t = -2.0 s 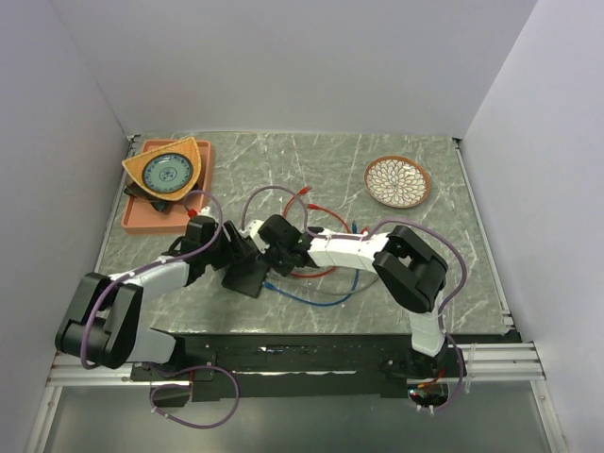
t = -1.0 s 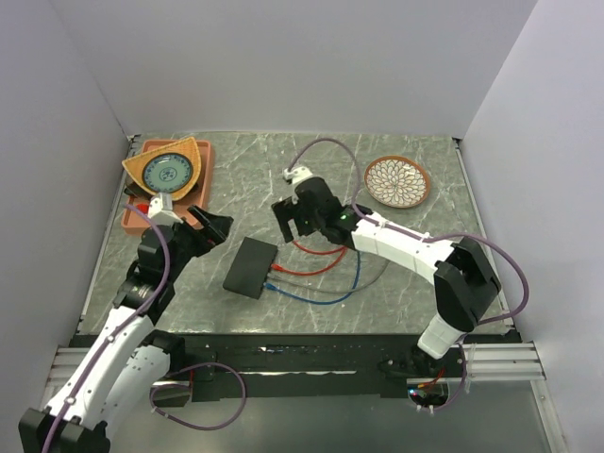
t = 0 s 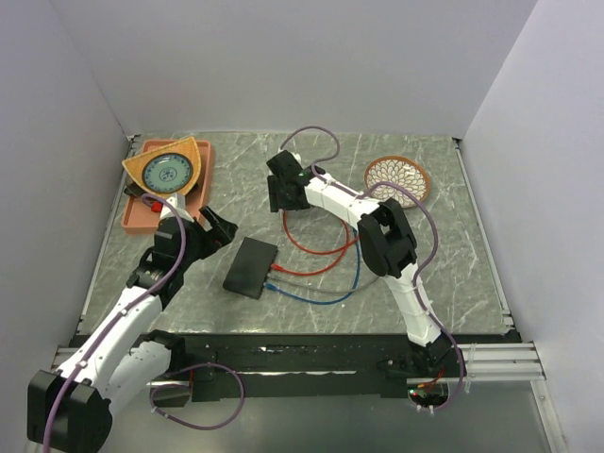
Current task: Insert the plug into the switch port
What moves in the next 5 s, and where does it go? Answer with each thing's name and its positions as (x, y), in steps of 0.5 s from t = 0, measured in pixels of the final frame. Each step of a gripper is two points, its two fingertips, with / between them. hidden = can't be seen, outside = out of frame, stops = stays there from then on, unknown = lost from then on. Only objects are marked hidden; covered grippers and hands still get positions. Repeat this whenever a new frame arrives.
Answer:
red ethernet cable: (312, 232) (313, 232) (316, 228) (322, 217) (335, 186) (340, 218) (337, 270) (337, 281) (334, 280) (332, 275) (331, 266)
robot's left gripper: (211, 239)/(235, 225) (214, 240)/(238, 227) (214, 241)/(238, 227) (215, 242)/(238, 228) (217, 245)/(240, 232) (221, 249)/(243, 235) stops
robot's right gripper: (276, 211)/(296, 209) (283, 218)/(291, 217) (286, 217)/(286, 217) (293, 198)/(293, 198) (327, 174)/(327, 174) (327, 215)/(327, 215) (309, 297)/(309, 295) (298, 278)/(310, 265) (287, 283)/(296, 274) (292, 277)/(292, 277) (292, 260)/(292, 260)

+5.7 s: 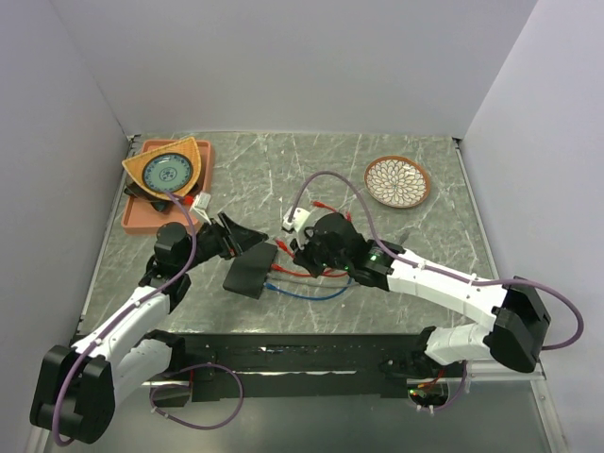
red ethernet cable: (328, 254) (325, 251) (324, 249) (323, 247) (320, 246) (311, 242) stops
robot's left gripper: (256, 238)/(267, 235) (264, 243)/(272, 241) (267, 244)/(273, 242) (271, 243)/(271, 243) (267, 242)/(267, 242) (260, 239)/(260, 239) stops
robot's right gripper: (294, 260)/(294, 260) (295, 257)/(295, 257) (290, 260)/(290, 260) (289, 263)/(289, 263) (284, 265)/(289, 257) (282, 263)/(301, 238) (274, 255)/(288, 240) (264, 252)/(274, 241) (266, 255)/(272, 249) (267, 255)/(269, 253) (268, 252)/(268, 252)

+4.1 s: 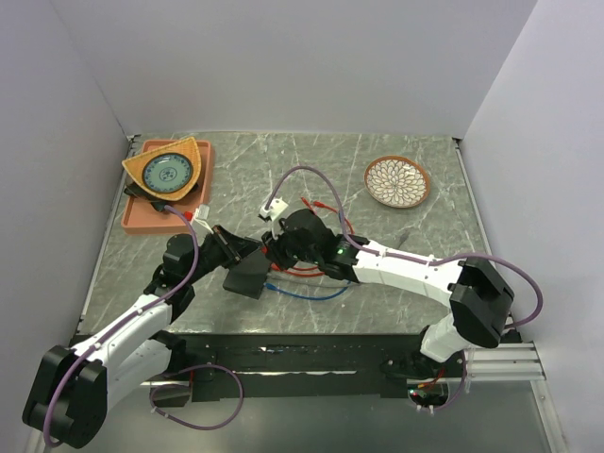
red ethernet cable: (308, 243) (308, 244) (311, 244) (317, 244) (324, 240) stops
robot's left gripper: (261, 243)/(261, 243) (260, 243)/(260, 243) (258, 244)/(260, 242) (246, 238)/(262, 229) (235, 240)/(258, 229) (229, 246)/(249, 236) (232, 249)/(243, 244) (235, 253)/(244, 249) (241, 250)/(248, 247) stops
robot's right gripper: (266, 256)/(272, 250) (267, 253)/(267, 253) (268, 251)/(268, 251) (281, 252)/(281, 252) (297, 249)/(297, 249) (302, 260)/(302, 260) (297, 260)/(297, 260) (294, 260)/(294, 260) (294, 262)/(294, 262) stops

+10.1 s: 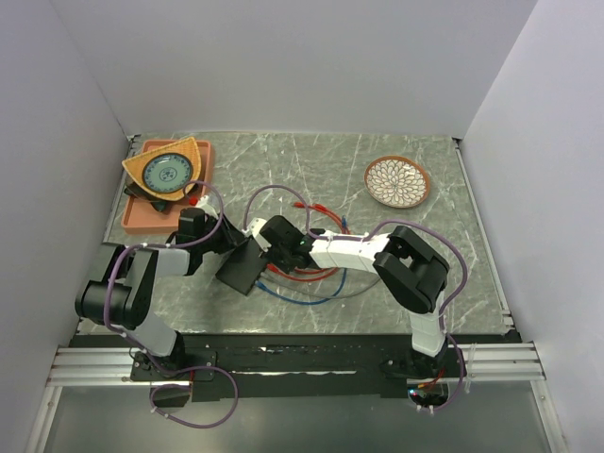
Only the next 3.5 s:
robot's left gripper: (244, 240)/(248, 238) (239, 244)/(249, 239) (228, 239)/(249, 228) (207, 225)/(230, 213) (200, 220)/(224, 209) (215, 229)/(238, 220) (215, 229)/(237, 221) (197, 225)/(223, 217)
robot's right gripper: (281, 263)/(281, 263) (280, 263)/(281, 262) (278, 258)/(280, 255) (275, 251)/(287, 238) (287, 238)/(314, 215) (309, 269)/(335, 250) (315, 264)/(342, 246) (321, 246)/(349, 224)

